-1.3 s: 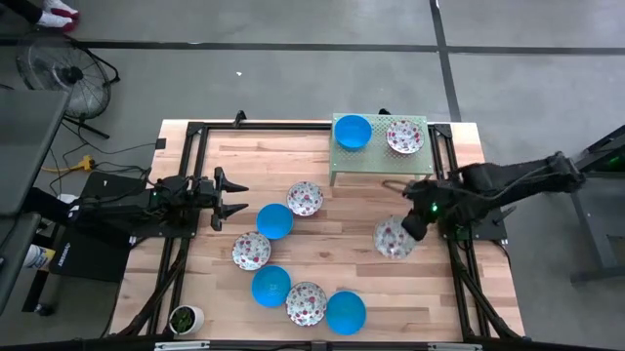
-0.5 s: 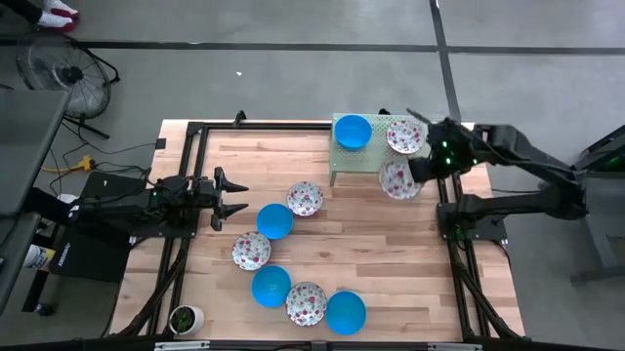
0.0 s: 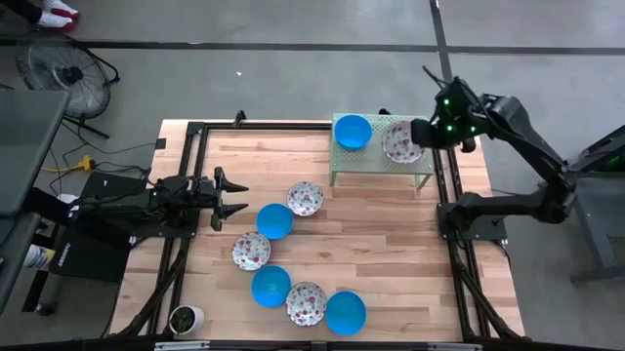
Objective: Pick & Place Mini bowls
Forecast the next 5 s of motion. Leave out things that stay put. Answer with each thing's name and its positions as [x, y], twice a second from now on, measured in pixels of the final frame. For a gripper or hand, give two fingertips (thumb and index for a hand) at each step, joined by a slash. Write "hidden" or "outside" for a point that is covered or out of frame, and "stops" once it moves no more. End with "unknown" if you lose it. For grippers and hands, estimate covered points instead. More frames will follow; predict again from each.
robot's right gripper: [419, 146]/[419, 146] [426, 135]/[426, 135] [424, 134]/[424, 134] [422, 135]/[422, 135] [422, 136]/[422, 136] [423, 135]/[423, 135] [420, 133]/[424, 134] [420, 134]/[427, 136] [418, 142]/[419, 142] [418, 140]/[418, 140] [405, 142]/[405, 142]

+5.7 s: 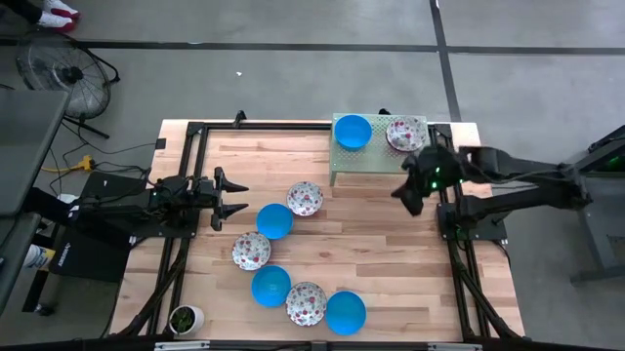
blue bowl: [346, 312] [346, 312] [346, 312] [346, 312] [346, 312] [348, 310] [351, 294] [357, 255] [364, 216] [360, 173] [353, 134]
robot's right gripper: [391, 196]/[391, 196] [395, 241]/[395, 241] [378, 279]/[378, 279] [365, 291]/[367, 288] [354, 300]/[359, 292] [354, 297]/[358, 291] [360, 289]/[360, 288] [366, 253]/[366, 253] [370, 205]/[370, 205] [372, 165]/[372, 165] [364, 128]/[364, 128]

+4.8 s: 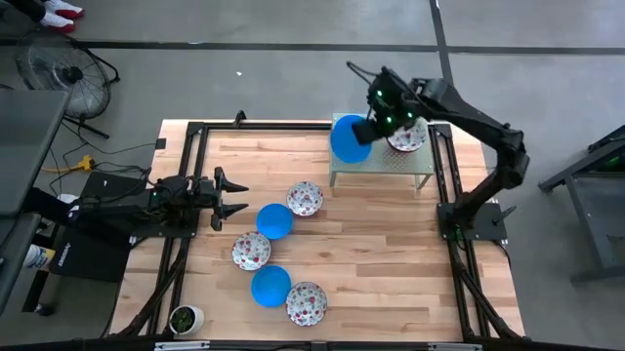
blue bowl: [352, 140] [355, 125] [352, 127] [352, 128] stops
human hand: outside [389, 349]/[428, 348] [392, 349]/[418, 332] outside outside outside outside outside outside outside outside
robot's right gripper: [365, 137]/[365, 137] [372, 125]/[372, 125] [367, 125]/[367, 125] [366, 125]/[370, 125] [372, 117]/[380, 115] [367, 128]/[367, 128] [371, 132]/[371, 132] [369, 131]/[369, 131] [366, 133]/[366, 133] [363, 162]/[363, 162] [375, 206]/[375, 206]

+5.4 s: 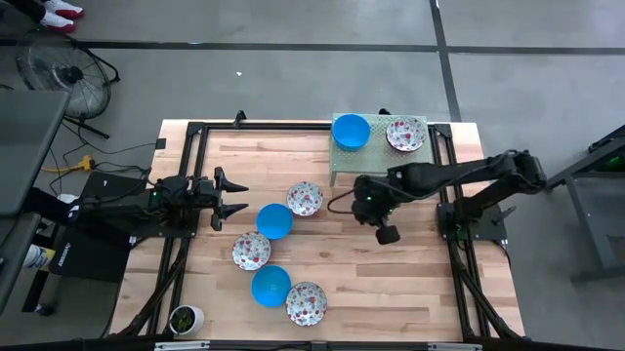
floral patterned bowl: [305, 198] [305, 198] [305, 198] [305, 198] [305, 198] [307, 197] [300, 193] [298, 174] [323, 149] hidden hidden
robot's right gripper: [361, 223]/[361, 223] [329, 217]/[329, 217] [318, 215]/[314, 209] [316, 214]/[312, 208] [315, 214]/[313, 210] [314, 211]/[314, 211] [309, 209]/[309, 208] [303, 189]/[303, 189] [321, 171]/[321, 171] [358, 149]/[358, 149] [396, 141]/[396, 141]

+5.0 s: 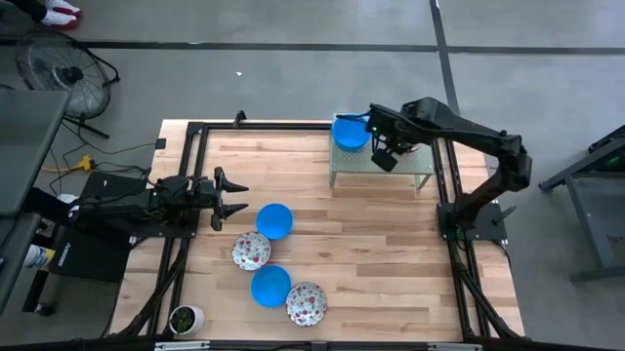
robot's right gripper: [396, 141]/[396, 141] [398, 140]/[398, 140] [397, 142]/[397, 141] [397, 143]/[399, 139] [394, 146]/[397, 141] [393, 146]/[396, 142] [393, 148]/[396, 144] [393, 146]/[395, 142] [392, 147]/[395, 138] [393, 145]/[398, 134] [395, 170]/[397, 158]

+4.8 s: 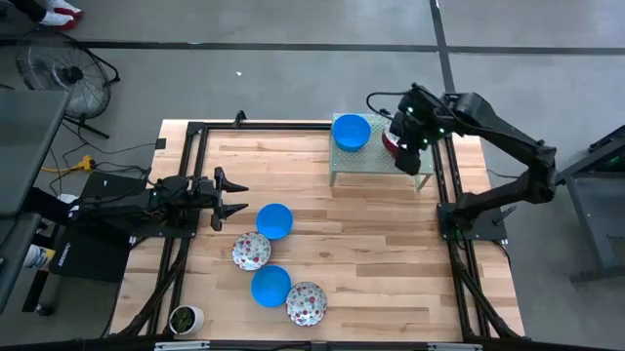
floral patterned bowl: [307, 303] [307, 303] [307, 303] [307, 303] [307, 303] [307, 303] [307, 303] [307, 303] [311, 302] [317, 301] [332, 281]
robot's right gripper: [393, 157]/[397, 145] [402, 192]/[402, 178] [401, 220]/[401, 206] [372, 256]/[378, 243] [342, 281]/[349, 270] [325, 291]/[332, 281] [316, 295]/[323, 285] [316, 293]/[321, 284] [317, 291]/[320, 287] [322, 288]/[322, 288] [344, 262]/[344, 262]

